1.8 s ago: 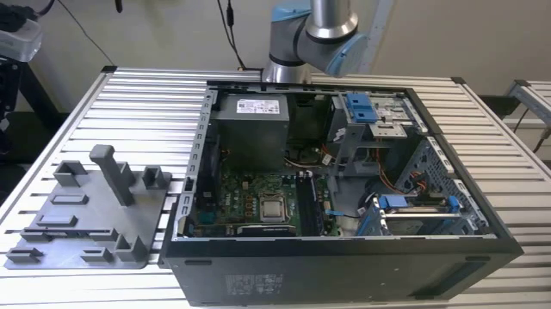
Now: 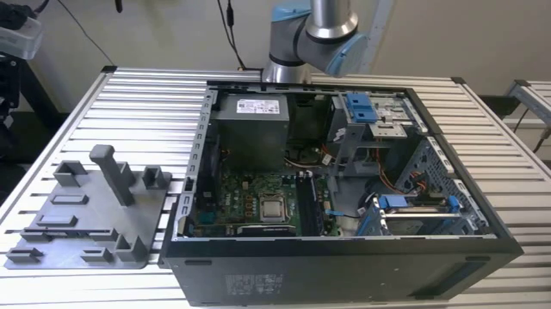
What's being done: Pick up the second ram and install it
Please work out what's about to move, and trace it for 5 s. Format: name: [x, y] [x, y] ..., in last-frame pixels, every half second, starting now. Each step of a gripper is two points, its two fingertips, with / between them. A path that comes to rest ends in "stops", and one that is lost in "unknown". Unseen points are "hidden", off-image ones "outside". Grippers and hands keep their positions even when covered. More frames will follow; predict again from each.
gripper: [8, 150]/outside [12, 146]/outside [14, 143]/outside [16, 142]/outside [17, 144]/outside [19, 148]/outside [22, 151]/outside [24, 153]/outside [26, 156]/[2, 179] [28, 158]/[4, 182] [30, 160]/[6, 183]

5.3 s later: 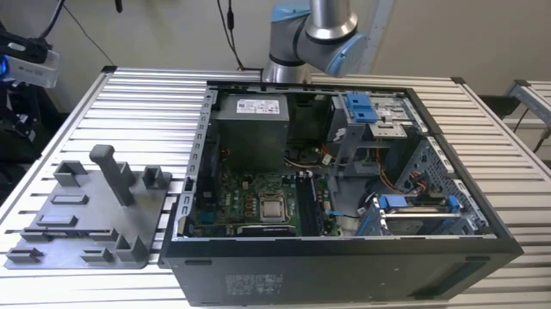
gripper: [30, 161]/[7, 185] [33, 164]/[10, 187] [35, 166]/[12, 190] [37, 169]/[15, 192] [39, 172]/[18, 195] [42, 175]/[21, 198] [44, 178]/[23, 201] [46, 180]/[26, 203] [48, 183]/[29, 206] [49, 185]/[31, 208] [50, 187]/[32, 210]

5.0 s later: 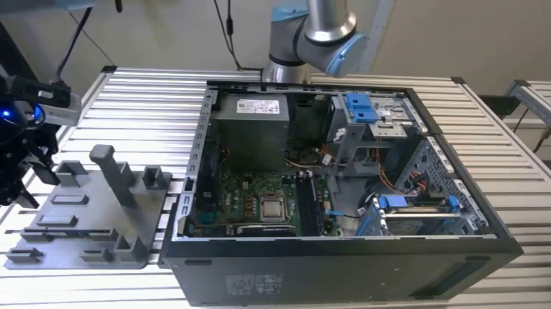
gripper: [50, 187]/[32, 210] [51, 190]/[34, 213] [54, 193]/[37, 215] [57, 195]/[40, 218] [59, 199]/[43, 221] [61, 202]/[45, 224] [62, 204]/[47, 227] [64, 209]/[49, 231] [65, 214]/[51, 237] [65, 219]/[52, 243] [67, 221]/[54, 245]

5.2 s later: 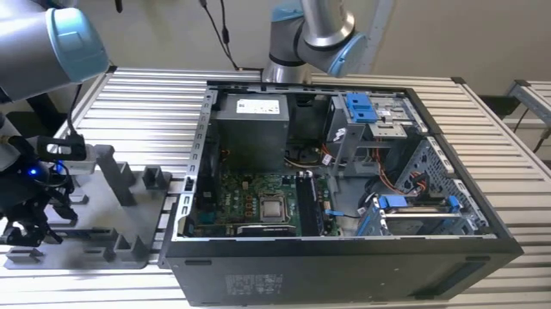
gripper: [69, 222]/[56, 246] [70, 223]/[57, 247] [71, 224]/[59, 247] [73, 223]/[61, 246] [73, 222]/[60, 245] [73, 222]/[61, 245] [72, 223]/[61, 245] [70, 229]/[64, 239] [69, 231]/[66, 237] stops

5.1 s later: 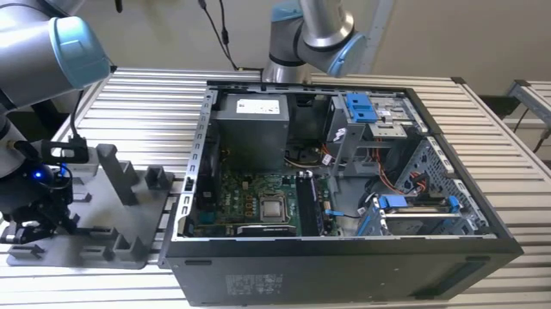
gray RAM stick: [70, 232] [69, 231] [67, 230] [66, 229] [64, 226] [62, 223] [60, 220] [59, 218] [57, 216] [56, 214] [54, 213]
gripper: [68, 233]/[67, 235] [68, 233]/[67, 235] [67, 232]/[66, 234] [65, 230]/[64, 232] [62, 227]/[61, 229] [59, 224]/[58, 226] [57, 221]/[55, 223] [54, 219]/[53, 221] [53, 217]/[52, 220] [51, 216]/[50, 218] [49, 213]/[48, 216]

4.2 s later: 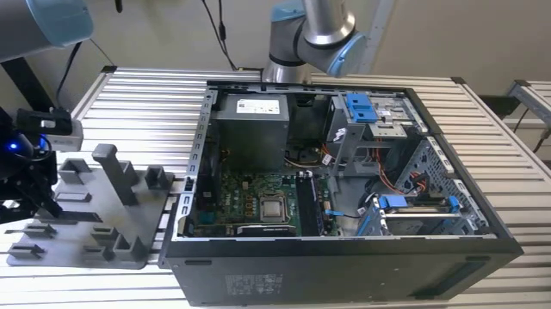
gray RAM stick: [57, 215] [55, 214] [53, 212] [51, 209] [49, 207] [47, 204] [45, 200] [42, 197] [40, 195] [38, 192] [35, 189]
gripper: [52, 217]/[51, 219] [50, 215]/[49, 217] [48, 213]/[47, 215] [46, 210]/[45, 213] [43, 207]/[42, 210] [41, 205]/[39, 207] [38, 201]/[36, 204] [35, 198]/[33, 201] [32, 196]/[31, 198] [30, 193]/[28, 195] [27, 190]/[25, 192]

